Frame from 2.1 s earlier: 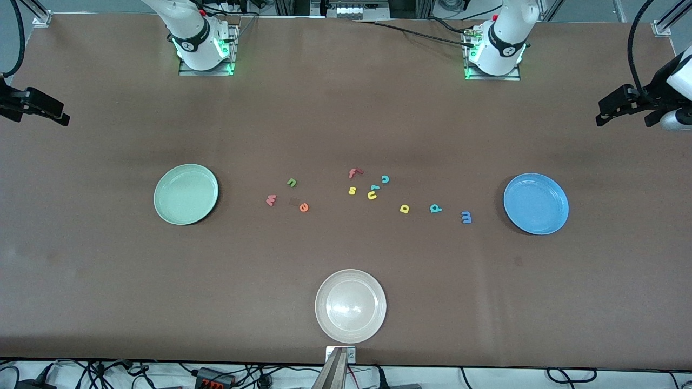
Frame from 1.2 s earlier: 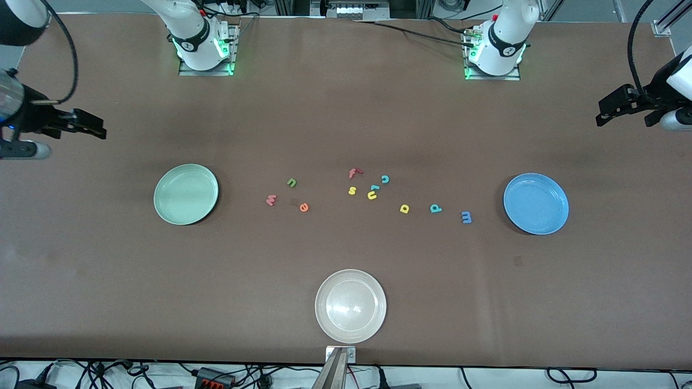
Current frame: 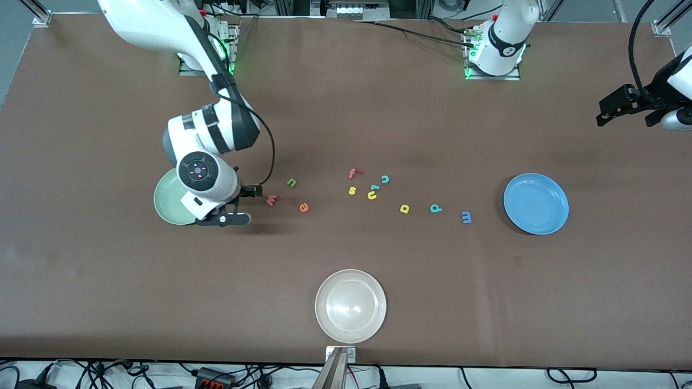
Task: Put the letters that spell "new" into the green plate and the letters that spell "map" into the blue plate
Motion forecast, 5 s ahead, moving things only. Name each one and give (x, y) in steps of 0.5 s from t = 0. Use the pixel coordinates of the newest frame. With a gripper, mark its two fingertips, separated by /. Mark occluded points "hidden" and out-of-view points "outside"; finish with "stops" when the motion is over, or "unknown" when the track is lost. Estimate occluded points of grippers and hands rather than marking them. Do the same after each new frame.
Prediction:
robot's left gripper: (598, 123)/(643, 124) (598, 123)/(643, 124) (568, 127)/(609, 129) (506, 161)/(541, 163) (443, 187)/(471, 174) (398, 201)/(417, 183) (397, 208)/(409, 195) (397, 209)/(406, 199) (399, 207)/(405, 201) (436, 195)/(442, 190) (469, 186)/(477, 182)
robot's right gripper: (220, 195)/(251, 195) (247, 198)/(270, 201) (255, 200)/(276, 204) (257, 201)/(276, 205) (260, 200)/(277, 204) (267, 202)/(275, 203) (241, 203)/(249, 205) (183, 196)/(191, 197) (175, 196)/(189, 197) (190, 194)/(220, 194) (247, 181)/(274, 181)

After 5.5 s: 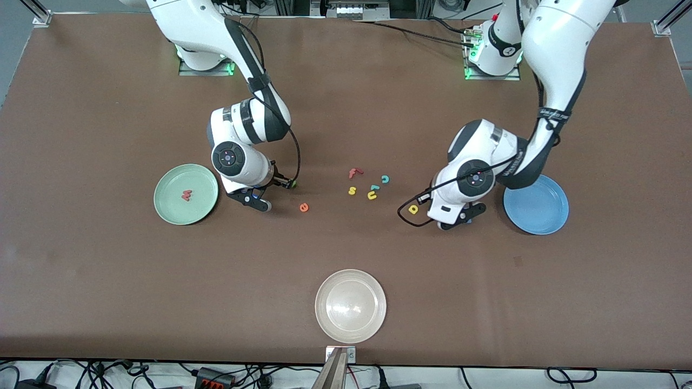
robot's left gripper: (423, 196)/(440, 188) (410, 209)/(421, 197) (404, 210)/(413, 201) (408, 208)/(410, 205) (418, 203)/(419, 203) (412, 211)/(424, 201) (409, 216)/(423, 203) (408, 215)/(419, 205) stops
robot's right gripper: (268, 176)/(285, 184) (274, 178)/(291, 185) (278, 178)/(293, 186) (281, 178)/(294, 185) (282, 179)/(294, 185) (286, 180)/(294, 184) (289, 179)/(296, 183) (278, 188)/(285, 191) (247, 196)/(255, 199) (184, 196)/(193, 197) (184, 190)/(192, 191)

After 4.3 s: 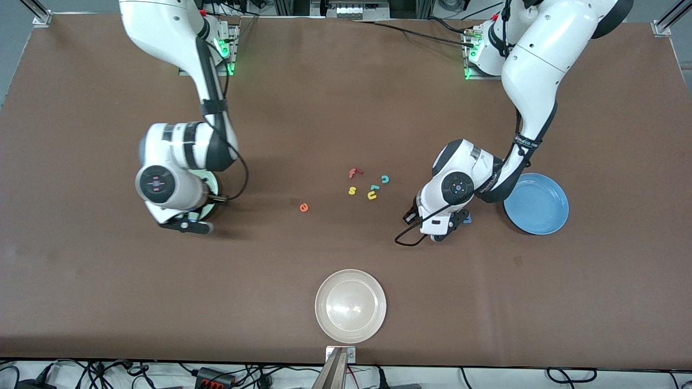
robot's left gripper: (411, 213)/(417, 208) (412, 213)/(417, 208) (413, 212)/(418, 207) (414, 209)/(420, 204) (417, 209)/(423, 204) (423, 212)/(430, 207) (464, 206)/(472, 202) (515, 196)/(524, 195) (520, 198)/(535, 198) (503, 197)/(532, 194) (444, 200)/(473, 194)
robot's right gripper: (206, 198)/(214, 200) (178, 191)/(186, 192) (190, 190)/(198, 191) (191, 192)/(199, 192) (183, 197)/(210, 200) (221, 200)/(250, 203) (265, 201)/(294, 204) (285, 208)/(312, 208) (291, 208)/(312, 206) (297, 206)/(312, 205) (297, 206)/(311, 205)

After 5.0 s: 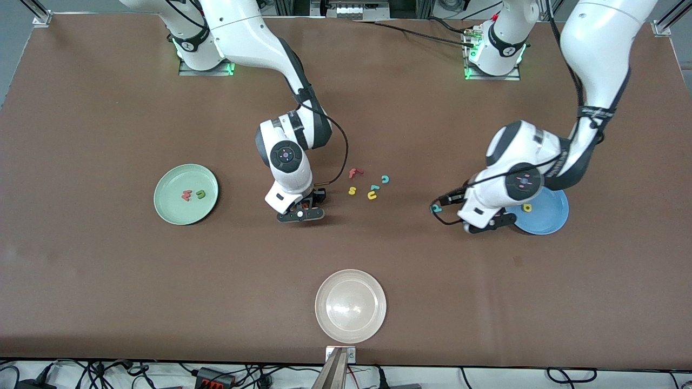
robot's left gripper: (446, 200)/(475, 193) (434, 195)/(463, 202) (420, 188)/(442, 206) (427, 196)/(441, 212) (430, 201)/(442, 216) (431, 206)/(443, 221) (430, 209)/(439, 221) (439, 216)/(446, 225) (519, 210)/(528, 219) (535, 202)/(555, 219) (490, 199)/(520, 209)
robot's right gripper: (297, 206)/(311, 205) (297, 207)/(311, 205) (296, 207)/(311, 205) (297, 208)/(311, 205) (297, 209)/(309, 207) (298, 210)/(307, 209) (230, 208)/(239, 208) (176, 184)/(185, 183) (166, 185)/(175, 184) (162, 191)/(172, 190) (153, 193)/(182, 190)

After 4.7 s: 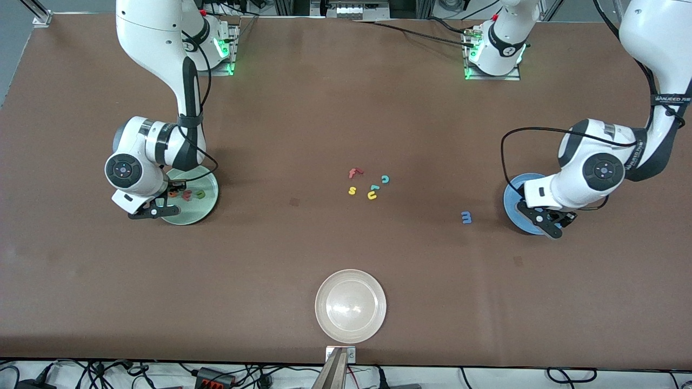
robot's left gripper: (523, 200)/(548, 219) (470, 197)/(499, 202) (438, 200)/(466, 199) (454, 209)/(475, 209) (456, 215)/(470, 215) (465, 220)/(474, 220) (471, 221)/(479, 221) (531, 196)/(540, 198) (533, 187)/(541, 190) (527, 186)/(550, 192) (526, 186)/(551, 192)
robot's right gripper: (159, 191)/(175, 190) (150, 195)/(181, 192) (147, 204)/(179, 202) (145, 203)/(177, 204) (92, 196)/(130, 200) (9, 166)/(50, 175) outside/(31, 155) outside/(39, 151) (4, 136)/(48, 142) (12, 135)/(55, 141) (19, 137)/(62, 143)

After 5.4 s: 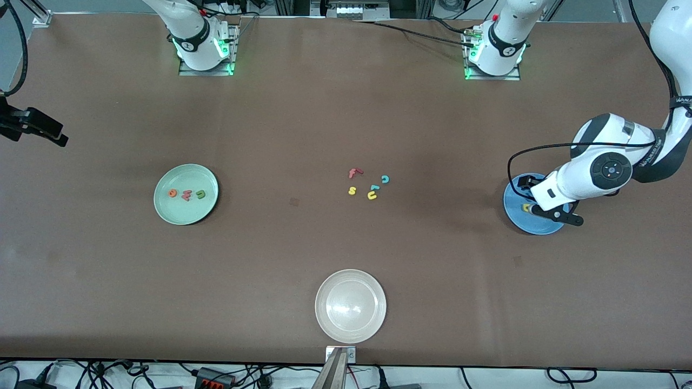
robot's left gripper: (525, 188)/(555, 195) (542, 181)/(577, 189) (572, 174)/(609, 187) (573, 170)/(606, 183) (564, 166)/(603, 177) (572, 155)/(613, 158) (576, 155)/(616, 156) stops
robot's right gripper: (22, 138)/(65, 143) (24, 138)/(68, 143) (22, 134)/(66, 138) (27, 128)/(71, 131) (37, 121)/(79, 124) (39, 118)/(81, 120) stops

